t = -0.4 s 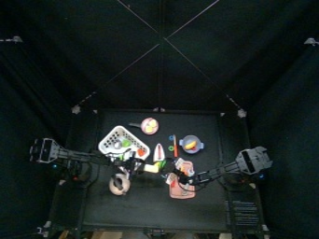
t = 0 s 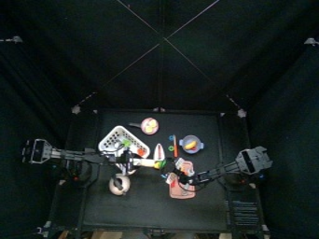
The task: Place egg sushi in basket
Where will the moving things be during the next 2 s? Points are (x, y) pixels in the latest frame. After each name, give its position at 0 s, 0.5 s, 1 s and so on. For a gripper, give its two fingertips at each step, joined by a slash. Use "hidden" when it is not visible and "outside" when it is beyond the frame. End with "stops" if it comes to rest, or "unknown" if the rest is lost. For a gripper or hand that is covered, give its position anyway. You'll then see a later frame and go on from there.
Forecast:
yellow egg sushi: (148, 163) (133, 150) (130, 148) (131, 149) (133, 151)
robot's left gripper: (146, 160)/(145, 170) (131, 147)/(133, 156) (126, 145)/(128, 153) stops

